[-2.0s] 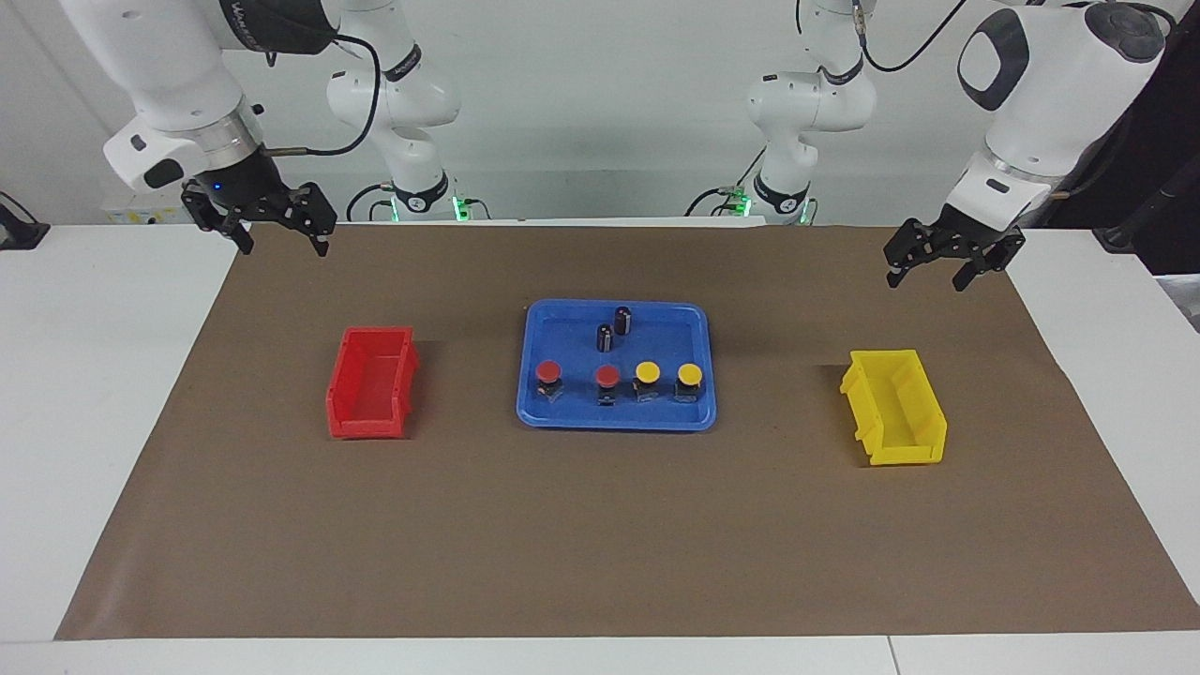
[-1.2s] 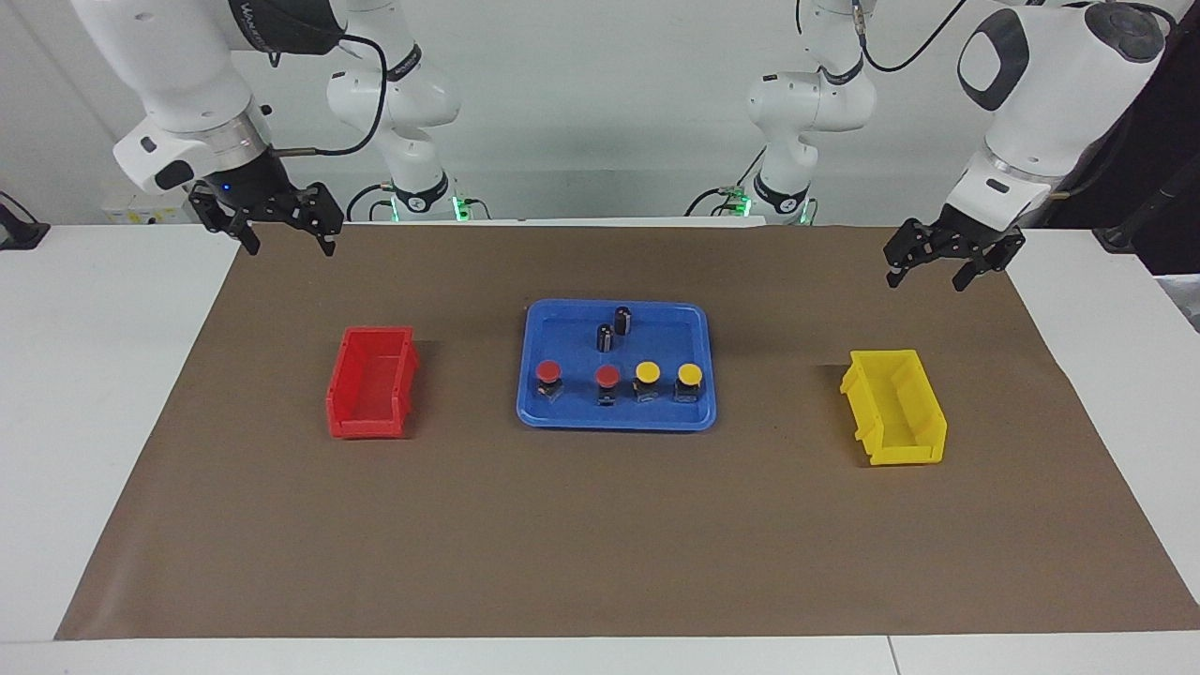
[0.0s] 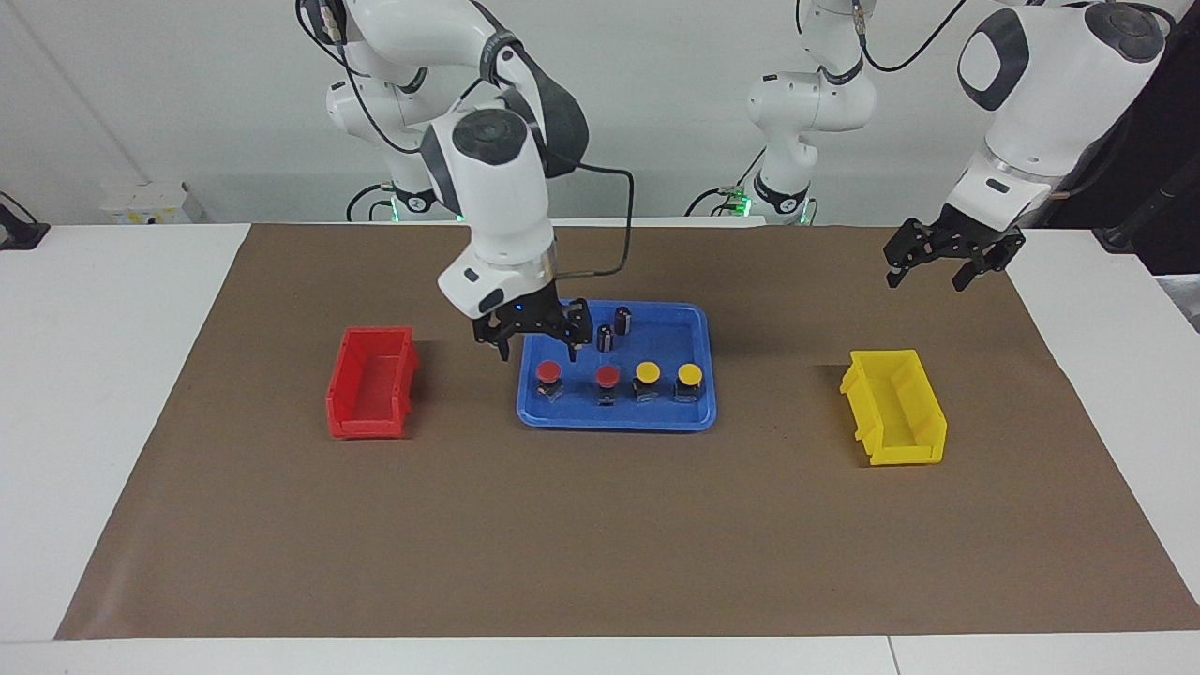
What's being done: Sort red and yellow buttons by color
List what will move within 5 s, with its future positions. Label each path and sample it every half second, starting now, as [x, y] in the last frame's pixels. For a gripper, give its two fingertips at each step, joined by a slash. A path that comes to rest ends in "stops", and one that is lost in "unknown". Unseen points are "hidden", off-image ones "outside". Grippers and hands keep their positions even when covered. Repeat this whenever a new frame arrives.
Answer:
red button: [547, 381] [547, 381] [547, 381] [545, 380] [502, 371] [406, 350] [371, 351] [371, 359] stops
yellow button: [688, 383] [688, 383] [688, 383] [688, 383] [688, 383] [688, 383] [688, 383] [688, 383] [688, 383] [693, 379] [755, 355]
robot's left gripper: [896, 282]/[957, 285] [896, 282]/[957, 285] [896, 282]/[957, 285] [896, 282]/[957, 285] [896, 282]/[957, 285] [860, 289]/[921, 291] [715, 359]/[767, 358] [672, 385]/[716, 381] [669, 381]/[712, 378] [676, 379]/[698, 377] [741, 344]/[765, 342]
robot's right gripper: [506, 357]/[568, 358] [515, 369]/[569, 370] [526, 376]/[572, 377] [538, 384]/[561, 384] [485, 363]/[509, 363] [355, 331]/[379, 330] [357, 352]/[380, 351] [358, 362]/[380, 360] [362, 364]/[385, 362] [344, 356]/[380, 353] [389, 344]/[434, 339]

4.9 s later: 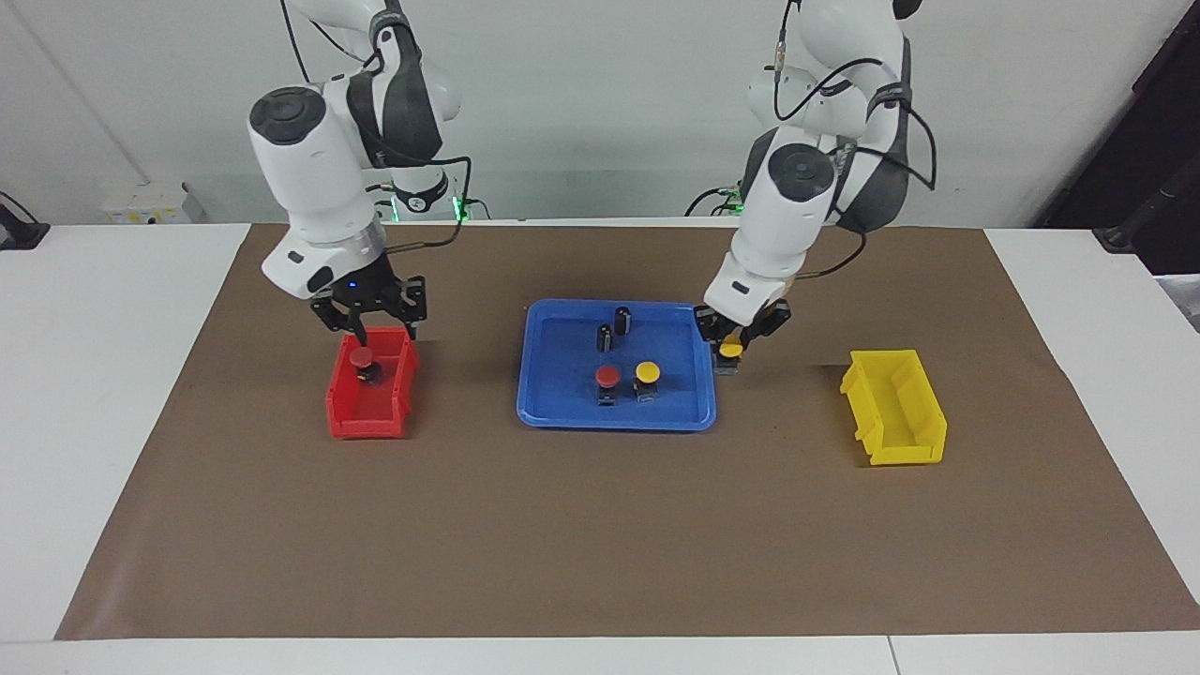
red button: [607, 384] [607, 384] [607, 384] [607, 384] [607, 384] [588, 388] [467, 369] [374, 362] [361, 373] [367, 384] [372, 389]
yellow button: [727, 354] [894, 358] [894, 369] [888, 377] stops
robot's left gripper: [717, 350]/[741, 347] [893, 346]/[918, 347] [891, 358]/[915, 360] [879, 371]/[902, 372] [875, 373]/[898, 374] [871, 373]/[907, 374] [881, 355]/[933, 358] [792, 319]/[852, 321] [634, 364]/[686, 360] [619, 375]/[666, 369] [639, 379]/[661, 376]
robot's right gripper: [365, 342]/[410, 337] [531, 357]/[574, 355] [578, 372]/[618, 371] [586, 385]/[624, 382] [587, 384]/[622, 381] [592, 386]/[615, 384] [458, 371]/[485, 371] [348, 352]/[375, 349] [343, 371]/[369, 368] [350, 382]/[375, 378] [355, 390]/[382, 386]

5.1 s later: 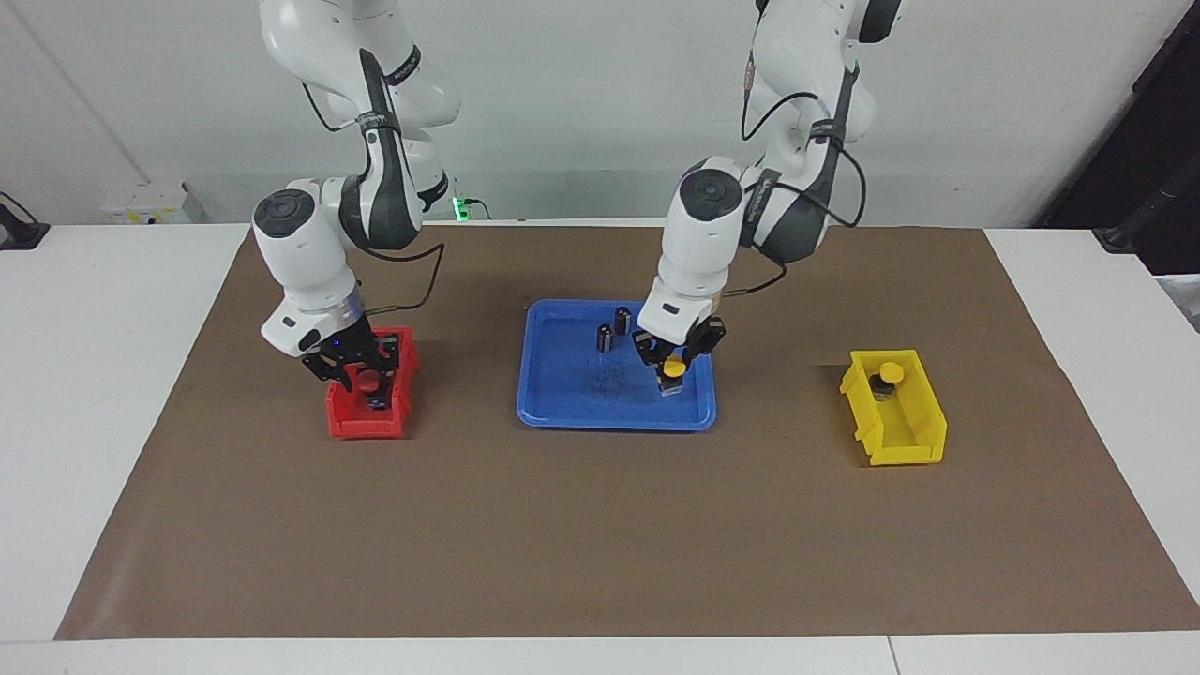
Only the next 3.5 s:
yellow button: [671, 375] [842, 380] [902, 400] [905, 415] stops
robot's left gripper: [656, 374]/[678, 370] [833, 371]/[859, 368] [907, 399]/[932, 398] [898, 410]/[921, 409] [888, 418]/[911, 417] [891, 418]/[921, 416] [896, 411]/[941, 410] [913, 333]/[974, 334]
robot's right gripper: [350, 390]/[386, 384] [302, 356]/[365, 348] [234, 268]/[305, 266] [188, 259]/[258, 262] [196, 259]/[266, 261] stops

